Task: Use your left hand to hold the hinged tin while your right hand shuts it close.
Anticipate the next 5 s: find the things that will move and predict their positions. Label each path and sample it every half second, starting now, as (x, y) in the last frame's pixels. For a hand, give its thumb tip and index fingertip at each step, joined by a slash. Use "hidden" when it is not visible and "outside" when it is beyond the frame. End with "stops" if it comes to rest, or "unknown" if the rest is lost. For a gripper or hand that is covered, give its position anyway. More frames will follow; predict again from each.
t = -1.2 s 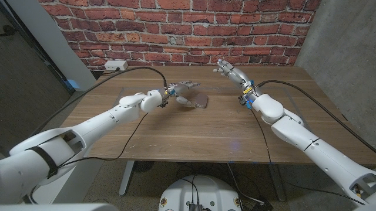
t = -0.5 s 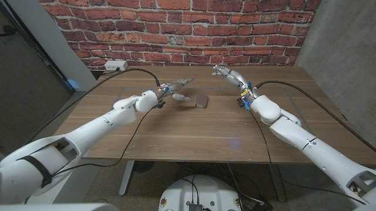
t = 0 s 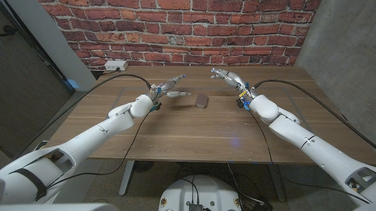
left robot hand: (191, 94)/(185, 76) (187, 90)/(177, 74) (181, 86)/(172, 74) (176, 83)/(167, 72) (173, 81)/(163, 71) stops
right robot hand: (211, 77)/(212, 70) (209, 79)/(209, 73) (206, 77)/(205, 77) (202, 76)/(201, 80) (197, 79)/(198, 83) (193, 83)/(196, 88) (190, 87)/(194, 87) (189, 90)/(192, 89) (189, 93)/(193, 90) (189, 95)/(193, 91) (190, 97)/(194, 92)

